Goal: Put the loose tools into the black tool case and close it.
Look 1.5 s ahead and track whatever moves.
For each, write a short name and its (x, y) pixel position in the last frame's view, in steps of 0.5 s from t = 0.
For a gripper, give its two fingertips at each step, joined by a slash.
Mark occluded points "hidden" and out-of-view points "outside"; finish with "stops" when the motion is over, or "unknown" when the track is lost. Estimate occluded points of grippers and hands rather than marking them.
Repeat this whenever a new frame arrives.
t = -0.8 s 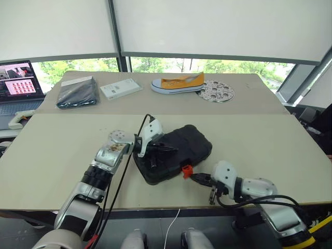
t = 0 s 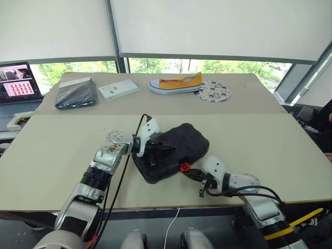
left gripper: (176, 147)/(175, 148) (175, 149)/(174, 150) (149, 149)/(151, 158) (94, 159)/(103, 178)
right gripper: (183, 171)/(182, 173) (189, 167)/(188, 168) (205, 169)/(204, 171) (233, 168)/(230, 175)

